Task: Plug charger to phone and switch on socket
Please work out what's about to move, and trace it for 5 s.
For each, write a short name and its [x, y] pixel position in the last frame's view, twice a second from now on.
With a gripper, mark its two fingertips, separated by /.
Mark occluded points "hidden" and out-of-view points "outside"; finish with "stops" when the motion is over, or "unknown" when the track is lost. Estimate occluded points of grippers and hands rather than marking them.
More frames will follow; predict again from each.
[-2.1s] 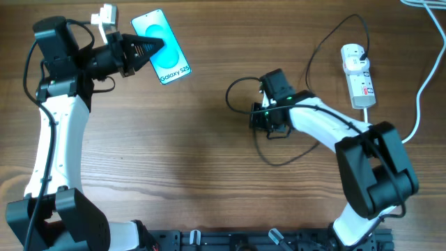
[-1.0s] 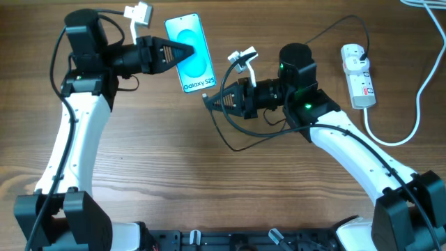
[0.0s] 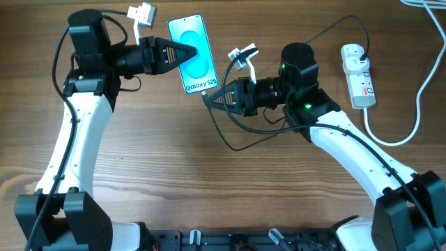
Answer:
blue-screen Galaxy smartphone: [193, 54] [193, 54] [188, 52] [183, 50] [183, 50] [183, 50] [183, 50] [183, 50] [185, 53] [188, 58] [187, 49]
black charging cable plug: [206, 98] [206, 98] [204, 95] [202, 92] [196, 96] [199, 93] [198, 93] [199, 94] [199, 96] [200, 102] [199, 95]
robot's left gripper: [195, 52]/[195, 52] [195, 52]/[195, 52] [186, 49]/[186, 49] [185, 48]/[185, 48] [185, 48]/[185, 48] [185, 48]/[185, 48] [185, 48]/[185, 48] [185, 48]/[185, 48] [186, 49]/[186, 49] [190, 56]/[190, 56] [188, 48]/[188, 48]
robot's right gripper: [206, 102]/[206, 102] [206, 102]/[206, 102] [205, 99]/[205, 99] [202, 95]/[202, 95] [196, 100]/[196, 100] [199, 97]/[199, 97] [198, 97]/[198, 97] [199, 97]/[199, 97] [199, 97]/[199, 97] [202, 98]/[202, 98] [199, 103]/[199, 103]

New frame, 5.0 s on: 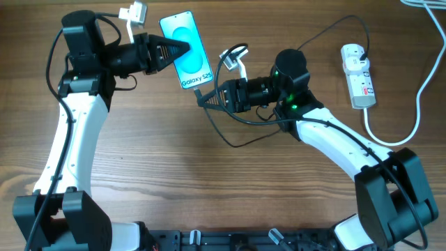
blue-screen Galaxy smartphone: [187, 49] [174, 49] [177, 50] [178, 50] [178, 51] [181, 56] [188, 68] [188, 76] [185, 73] [182, 69] [183, 76]
black charging cable plug: [199, 95] [198, 93] [198, 92] [196, 93] [194, 94] [195, 99] [200, 111] [202, 120] [201, 113] [200, 108] [201, 115]
robot's left gripper: [188, 48]/[188, 48] [176, 47]/[176, 47] [180, 48]/[180, 48] [180, 48]/[180, 48] [180, 49]/[180, 49] [184, 51]/[184, 51] [191, 68]/[191, 68] [192, 79]/[192, 79] [186, 71]/[186, 71] [183, 69]/[184, 69] [185, 75]/[185, 75]
robot's right gripper: [199, 103]/[199, 103] [199, 102]/[199, 102] [199, 102]/[199, 102] [196, 103]/[196, 103] [194, 103]/[195, 103] [195, 103]/[195, 103] [200, 118]/[200, 118] [202, 125]/[202, 125] [199, 101]/[199, 100] [194, 111]/[195, 111] [194, 118]/[194, 118]

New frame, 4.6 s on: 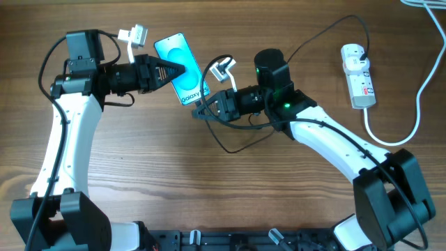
blue-screen Galaxy smartphone: [182, 69] [184, 79] [183, 80] [213, 72] [232, 91] [245, 104] [249, 104] [246, 104] [241, 104] stops
black charging cable plug: [199, 107] [201, 117] [200, 117] [227, 107] [243, 122] [255, 131] [259, 131] [253, 132] [245, 132] stops
robot's left gripper: [183, 69]/[183, 69] [187, 83]/[187, 82] [185, 80]/[185, 80] [210, 75]/[210, 75] [237, 96]/[237, 96] [236, 110]/[236, 110] [215, 102]/[215, 102] [171, 93]/[171, 93] [162, 99]/[162, 99] [167, 100]/[174, 97] [155, 109]/[186, 96]
robot's right gripper: [194, 115]/[194, 114] [195, 124]/[195, 124] [199, 117]/[203, 117] [263, 81]/[274, 84] [317, 99]/[337, 105] [316, 103]/[336, 109] [303, 98]/[303, 99] [265, 114]/[265, 114] [294, 115]/[294, 116] [378, 83]/[379, 84] [371, 74]/[371, 74]

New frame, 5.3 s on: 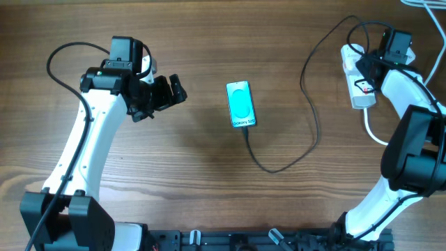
robot's left gripper: [155, 109]/[186, 96] [155, 109]/[186, 96] [155, 109]/[186, 96] [155, 112]/[185, 99] [81, 138]/[126, 127] [62, 218]/[109, 213] [74, 237]/[119, 229] stops
robot's right gripper: [371, 68]/[371, 68] [368, 71]/[369, 71] [367, 72]/[367, 72] [354, 86]/[355, 86] [424, 93]/[424, 93] [404, 163]/[439, 192] [382, 190]/[413, 221] [364, 123]/[405, 131] [334, 126]/[373, 119] [328, 124]/[362, 120] [329, 126]/[362, 128]

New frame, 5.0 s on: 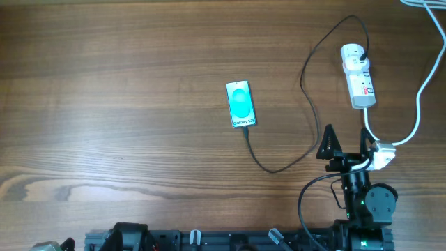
robot's left gripper: [75, 237]/[120, 228] [75, 237]/[120, 228] [74, 237]/[119, 228] [101, 160]/[141, 155] [127, 132]/[164, 138] [136, 131]/[172, 140] [125, 131]/[163, 135] stops

